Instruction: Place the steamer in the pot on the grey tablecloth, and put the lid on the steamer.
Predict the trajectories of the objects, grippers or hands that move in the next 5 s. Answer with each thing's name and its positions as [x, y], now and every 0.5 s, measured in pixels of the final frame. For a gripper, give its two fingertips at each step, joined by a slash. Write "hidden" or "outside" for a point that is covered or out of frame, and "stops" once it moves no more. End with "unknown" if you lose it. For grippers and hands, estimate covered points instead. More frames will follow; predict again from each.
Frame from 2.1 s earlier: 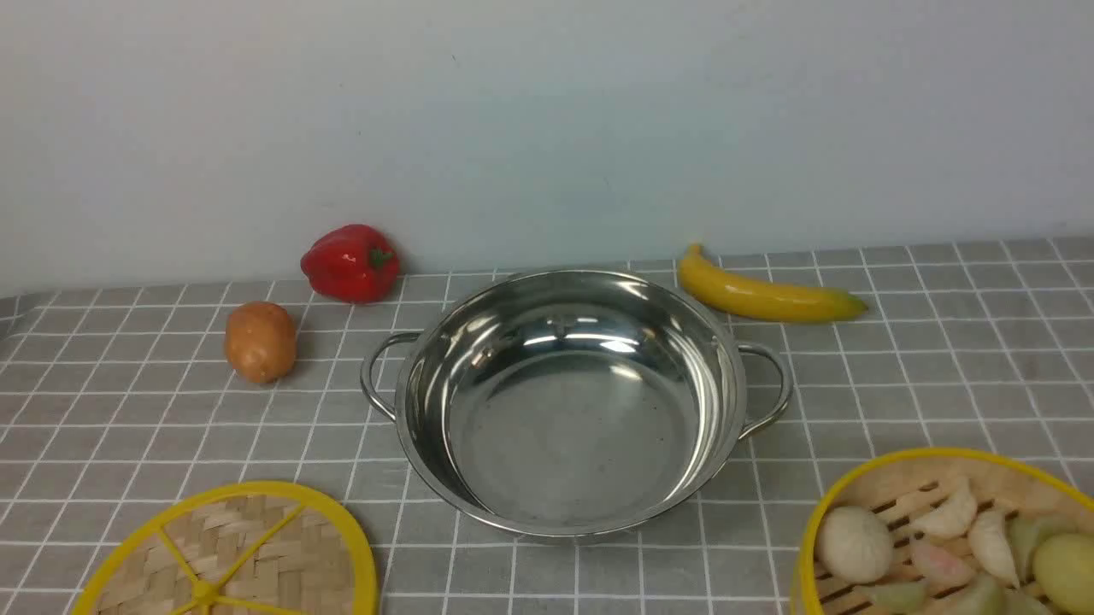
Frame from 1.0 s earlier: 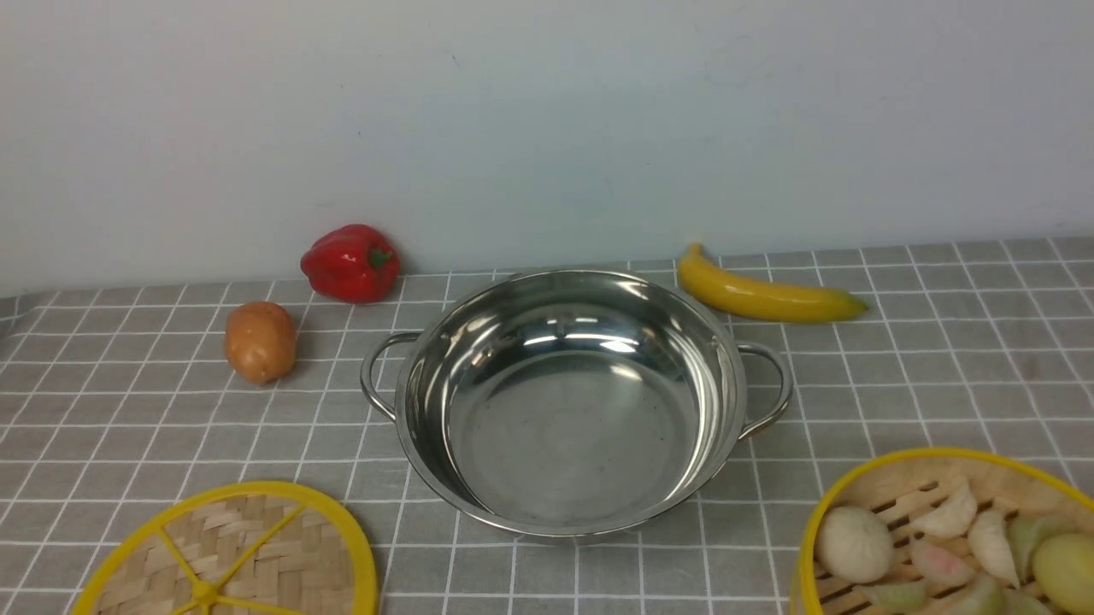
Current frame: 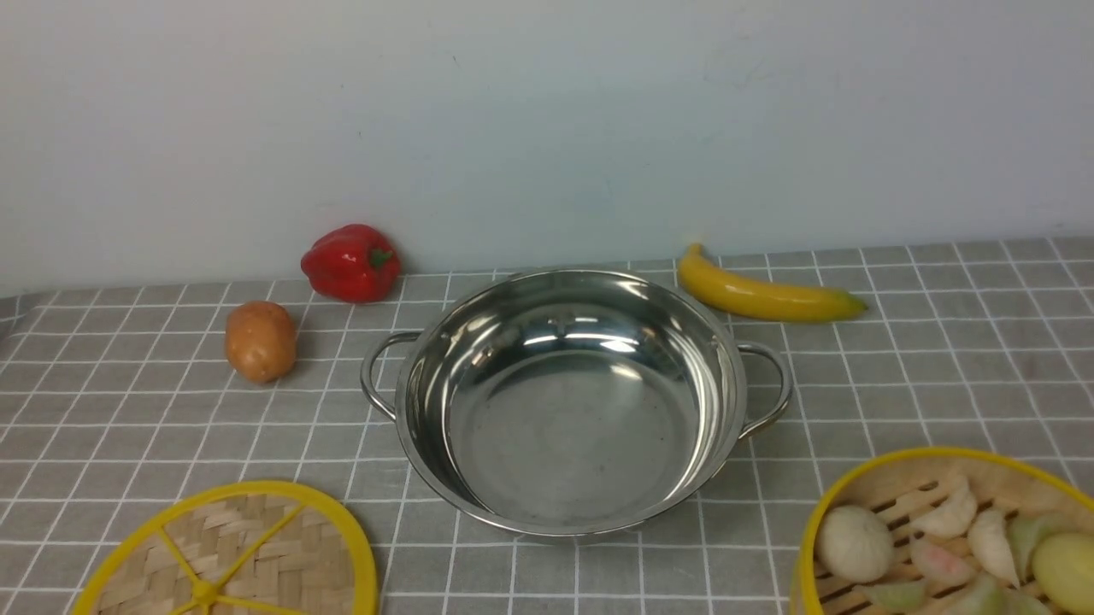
yellow-rimmed bamboo steamer with dumplings: [961, 577] [961, 577] [961, 577] [961, 577] [973, 580] [1000, 532] [912, 472] [745, 428] [578, 384] [574, 396] [569, 398]
robot's right gripper: outside outside outside outside outside outside [885, 426]/[895, 410] [584, 371]/[586, 354] [567, 451]/[568, 435] [554, 493]/[556, 478] [552, 500]/[557, 459]

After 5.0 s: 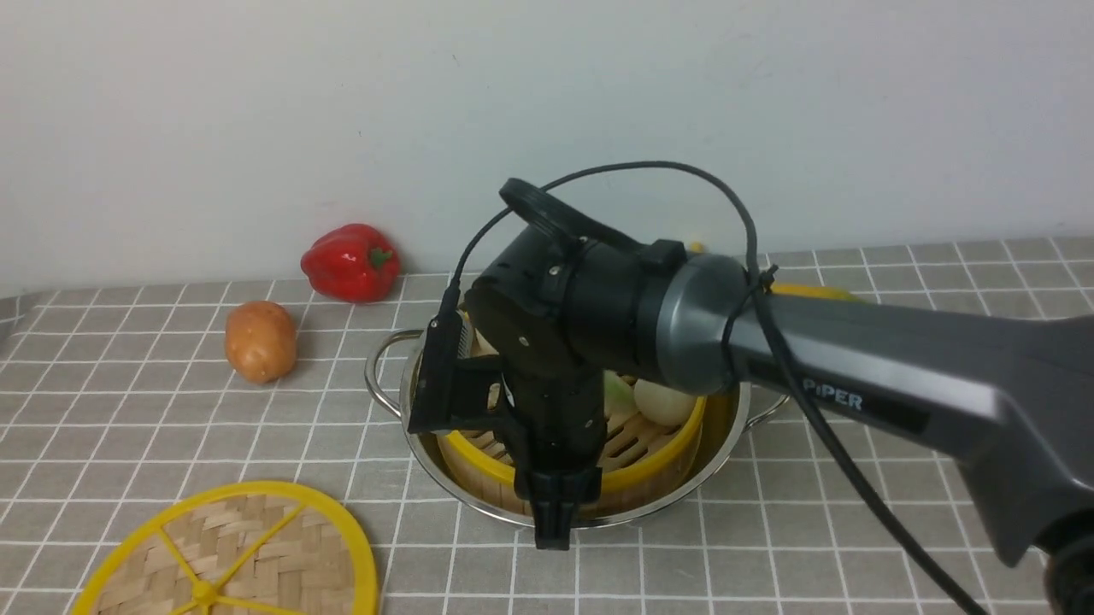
robot's right gripper: [552, 500]/[557, 459] [555, 364]/[577, 302] [608, 155]/[608, 155] [705, 197]/[707, 196] outside outside outside outside outside stops

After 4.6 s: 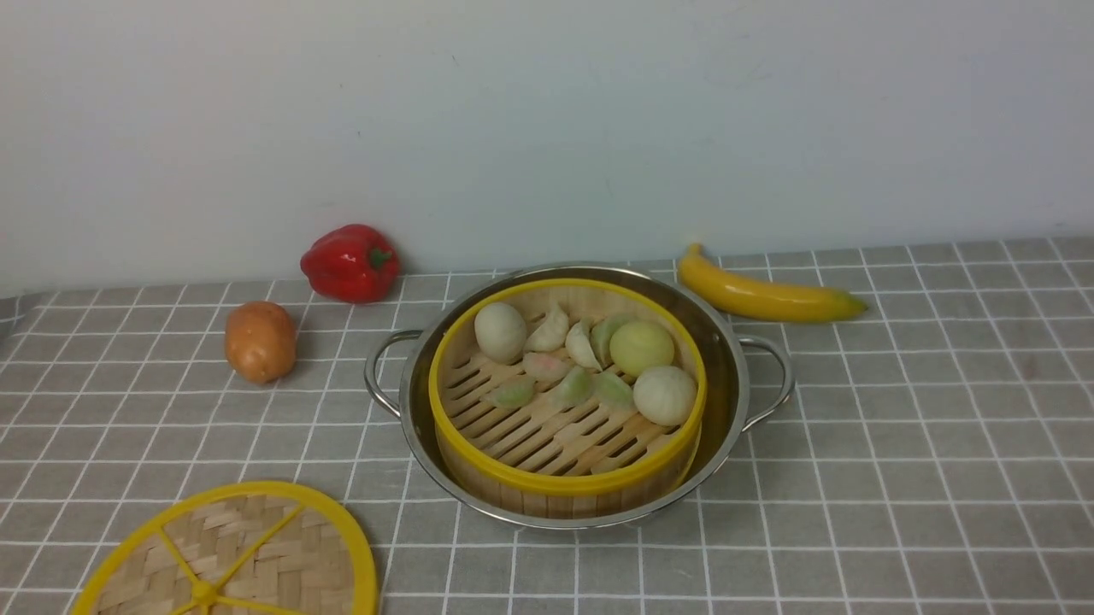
yellow-rimmed woven bamboo lid: [219, 600] [219, 600] [219, 600] [219, 600] [219, 600] [219, 600] [217, 573] [282, 506] [382, 425] [481, 343] [540, 335]
robot's left gripper: outside outside/[26, 564] [76, 570]/[118, 571] [158, 558]/[192, 563] [192, 576]/[223, 581] [189, 606]/[220, 609] [193, 592]/[209, 594] [121, 446]/[138, 450] [260, 310]/[272, 317] [417, 288]/[427, 299] [526, 330]/[535, 343]

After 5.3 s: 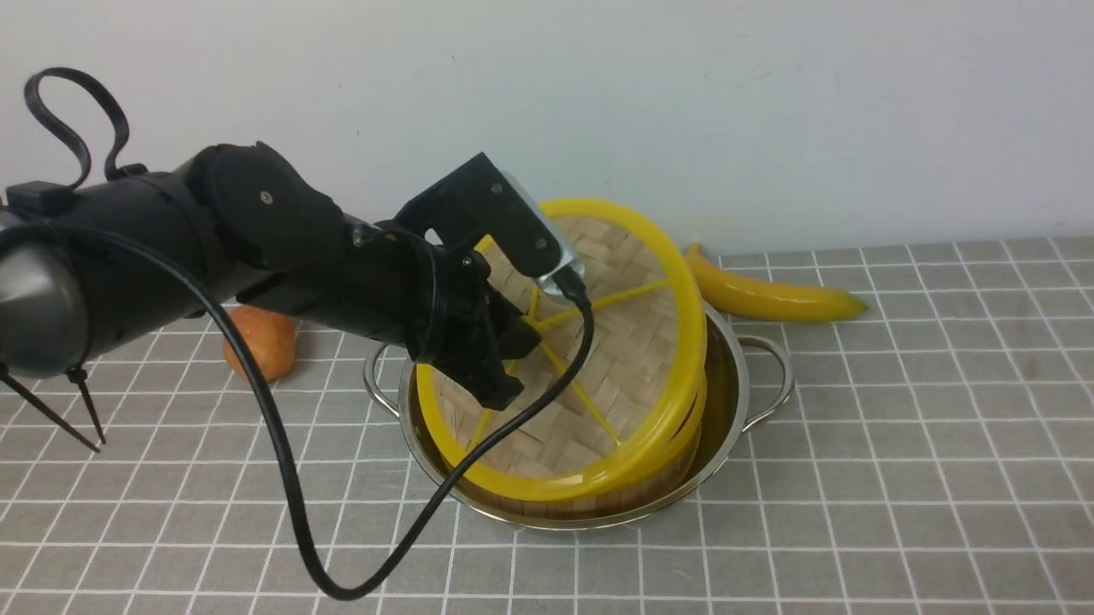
yellow-rimmed woven bamboo lid: [561, 350] [558, 341] [551, 328] [547, 327] [547, 326] [547, 325] [547, 330] [549, 343] [573, 331] [540, 335] [541, 333]
robot's left gripper: [525, 330]/[533, 342] [519, 316]/[528, 328] [507, 311]/[516, 323] [506, 313]/[515, 325] [508, 309]/[517, 321] [508, 307]/[517, 319] [509, 306]/[517, 319] [512, 325]/[520, 337] [542, 304]/[550, 317] [503, 306]/[511, 319] [512, 304]/[520, 317]

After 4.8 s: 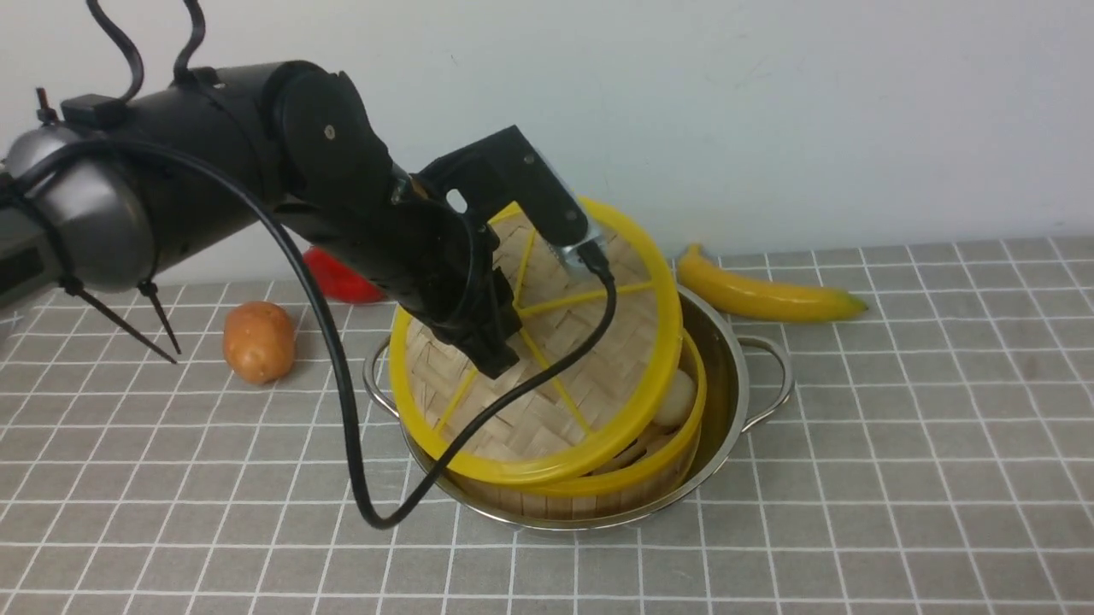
yellow-rimmed woven bamboo lid: [535, 340] [549, 323] [568, 346] [576, 354] [572, 355] [569, 357] [569, 359] [569, 362] [569, 369] stops
robot's left gripper: [502, 315]/[510, 328] [517, 294]/[524, 307] [535, 321]/[541, 334] [550, 318]/[556, 332] [549, 317]/[555, 331] [550, 322]/[555, 336] [551, 315]/[557, 329] [554, 320]/[560, 333] [554, 320]/[560, 333] [553, 298]/[570, 338] [520, 212]/[547, 253]

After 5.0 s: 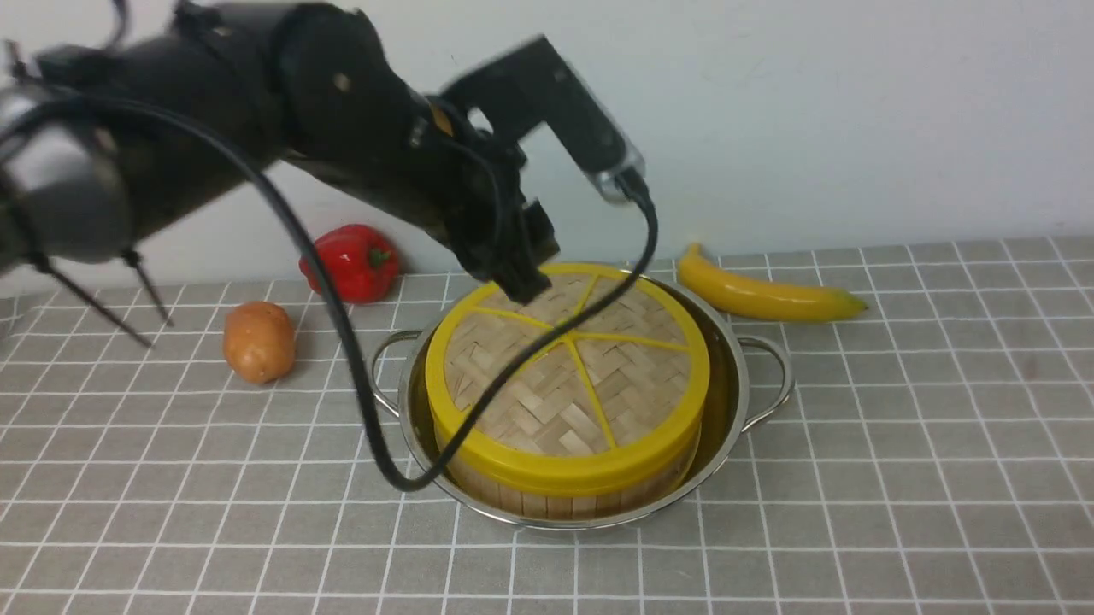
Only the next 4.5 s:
robot's left gripper: [520, 212]/[547, 253] outside/[399, 13] [171, 213]/[203, 224] [5, 566]/[48, 567] outside stops

